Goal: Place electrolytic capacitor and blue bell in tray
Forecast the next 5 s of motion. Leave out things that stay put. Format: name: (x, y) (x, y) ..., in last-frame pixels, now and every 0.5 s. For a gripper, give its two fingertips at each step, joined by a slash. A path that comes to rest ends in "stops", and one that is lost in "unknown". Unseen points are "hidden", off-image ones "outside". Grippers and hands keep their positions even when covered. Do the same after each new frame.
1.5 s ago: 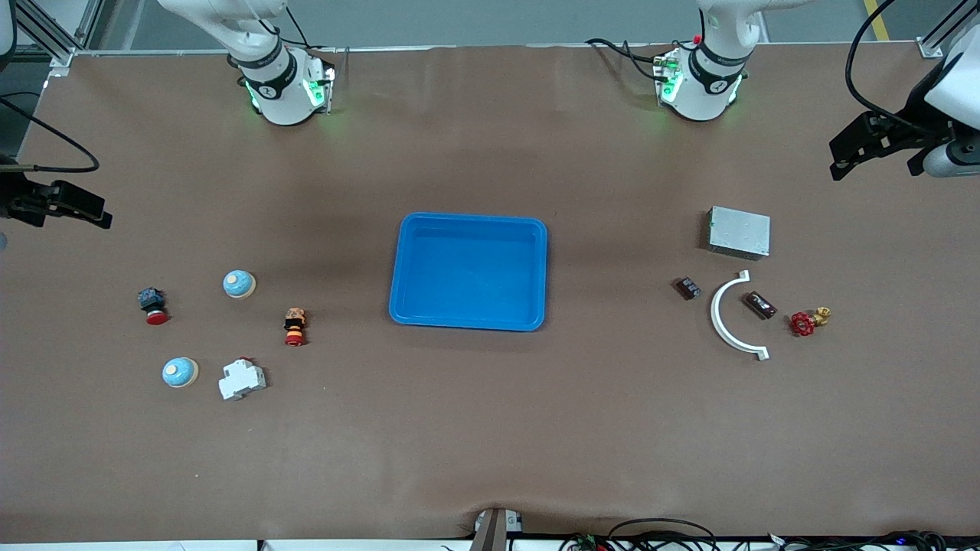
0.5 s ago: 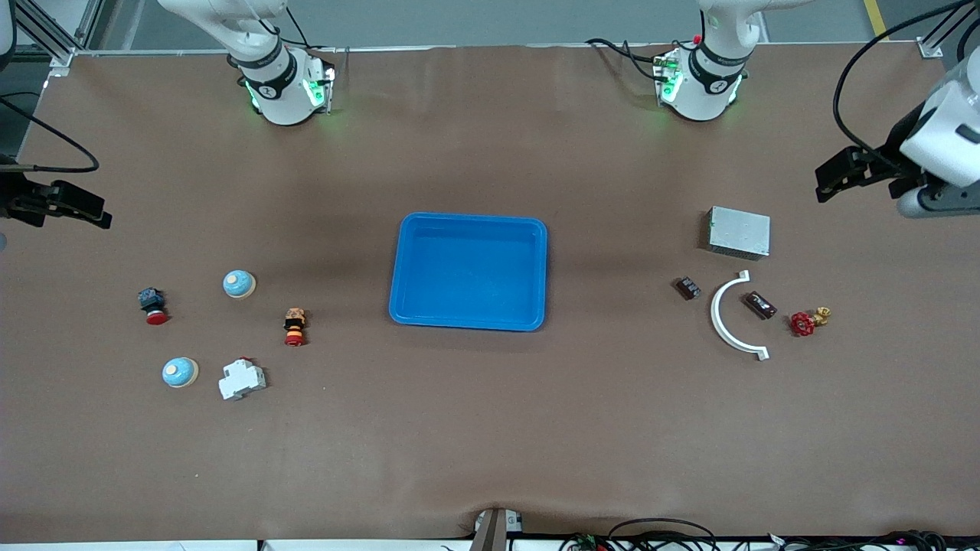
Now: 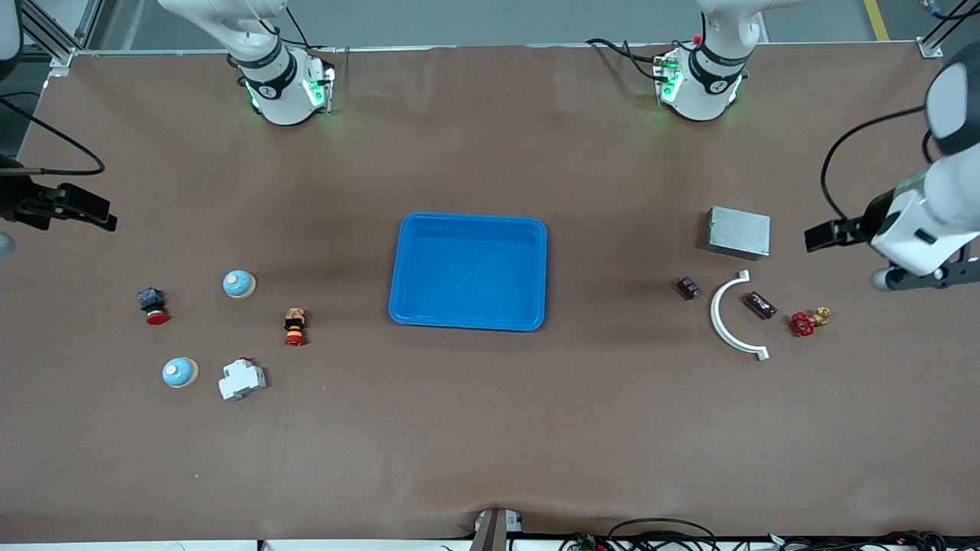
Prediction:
blue bell: (239, 283) (239, 283) (239, 283) (239, 283) (239, 283) (239, 283) (239, 283) (239, 283) (238, 283) (237, 282) (260, 271)
black electrolytic capacitor: (759, 305) (759, 305) (759, 305) (759, 305) (759, 305) (738, 304) (711, 303) (667, 301) (594, 292) (531, 276) (506, 265)
robot's left gripper: (811, 245)/(868, 239) (791, 281)/(836, 271) (768, 300)/(798, 289) (754, 304)/(782, 292) (756, 307)/(771, 301) (766, 319)/(777, 314) (726, 315)/(739, 311) (661, 310)/(673, 304) (583, 298)/(595, 291) (525, 282)/(535, 274) (507, 265)/(516, 255)
robot's right gripper: (52, 225)/(114, 226) (127, 269)/(179, 267) (159, 305)/(205, 305) (185, 298)/(227, 297) (190, 299)/(230, 298) (204, 293)/(242, 292) (210, 289)/(247, 287) (212, 287)/(249, 285) (215, 285)/(252, 283) (225, 284)/(250, 283) (234, 273)/(262, 275)

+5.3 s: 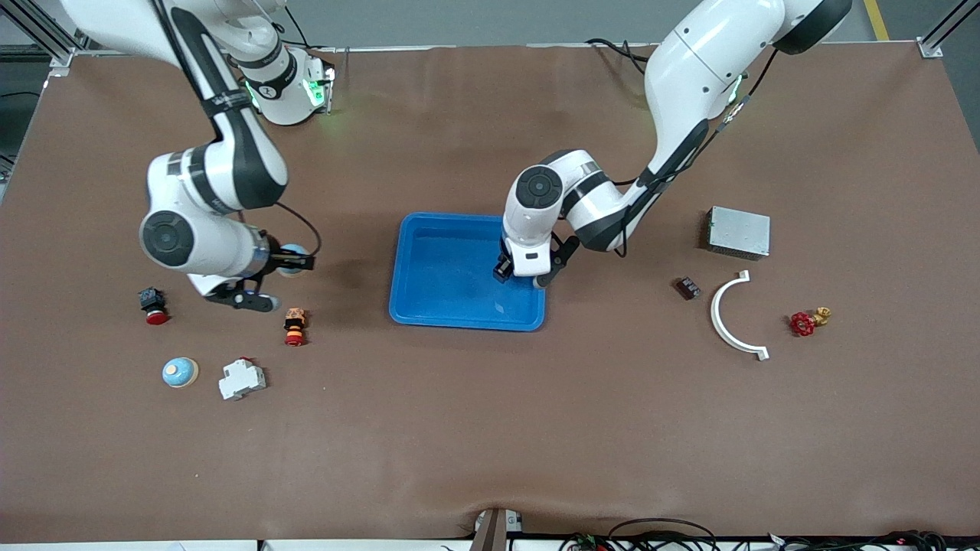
blue bell: (291, 259) (368, 242) (415, 242) (433, 246) (437, 246) stops
black electrolytic capacitor: (688, 288) (688, 288) hidden hidden hidden (661, 324) (622, 324) (552, 319) (509, 309) stops
robot's left gripper: (504, 275)/(521, 254) (561, 302)/(580, 266) (677, 320)/(691, 281) (685, 303)/(703, 268) (682, 298)/(692, 281) (680, 314)/(687, 300) (625, 324)/(631, 309) (553, 321)/(559, 307) (509, 309)/(516, 296) (506, 311)/(516, 291) (533, 332)/(551, 295)
robot's right gripper: (277, 258)/(306, 263) (359, 239)/(385, 247) (404, 236)/(429, 244) (422, 241)/(447, 248) (431, 240)/(457, 247) (407, 233)/(445, 242) (274, 261)/(323, 259) (182, 324)/(232, 304) (143, 366)/(188, 338) (140, 386)/(178, 353) (152, 379)/(187, 349)

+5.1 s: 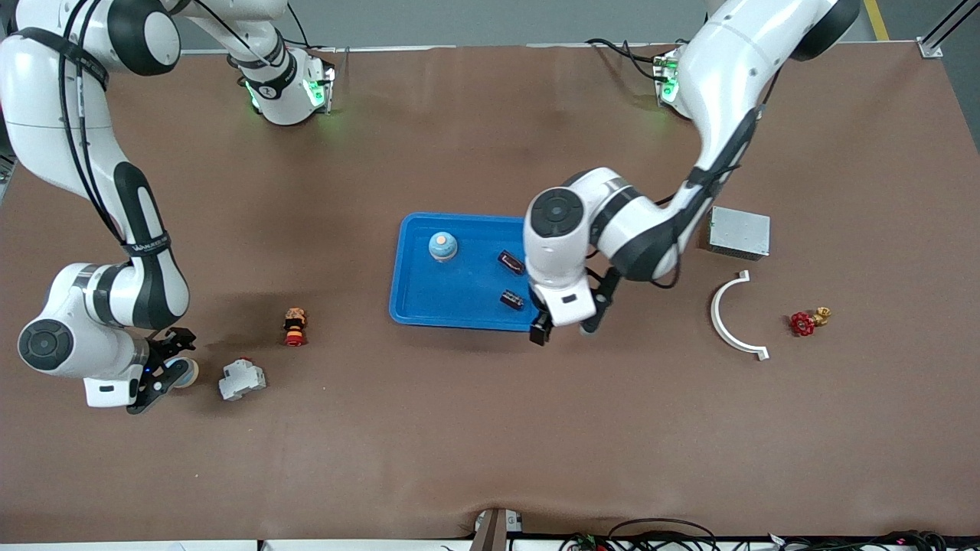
blue bell: (179, 372) (185, 369) (185, 369) (188, 367) (210, 352) (233, 337) (261, 322) (343, 307) (390, 299) hidden hidden
robot's left gripper: (543, 337)/(561, 299) (621, 340)/(653, 301) (713, 313)/(757, 279) (774, 298)/(824, 270) (822, 241)/(880, 223) (860, 193)/(923, 181) (845, 187)/(908, 176) (836, 187)/(899, 177) stops
robot's right gripper: (155, 379)/(189, 348) (166, 377)/(198, 348) (171, 378)/(192, 355) (167, 382)/(195, 352) (172, 383)/(193, 360) (174, 364)/(197, 342) (245, 322)/(275, 308) (329, 302)/(361, 297) (386, 290)/(416, 290) (407, 280)/(435, 280) (415, 279)/(442, 279)

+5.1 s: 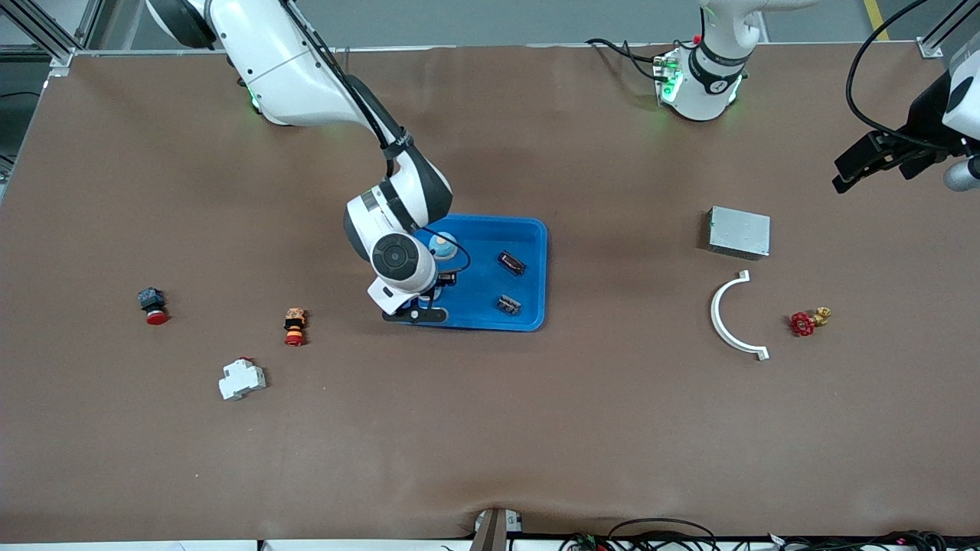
robot's right gripper: (415, 281)/(442, 281) (416, 281)/(443, 282) (408, 276)/(448, 276) (355, 237)/(403, 237) (228, 196)/(281, 190) (112, 215)/(165, 217) (95, 238)/(151, 241) (65, 240)/(124, 244) (67, 235)/(123, 240) (65, 215)/(122, 220) (58, 209)/(116, 214)

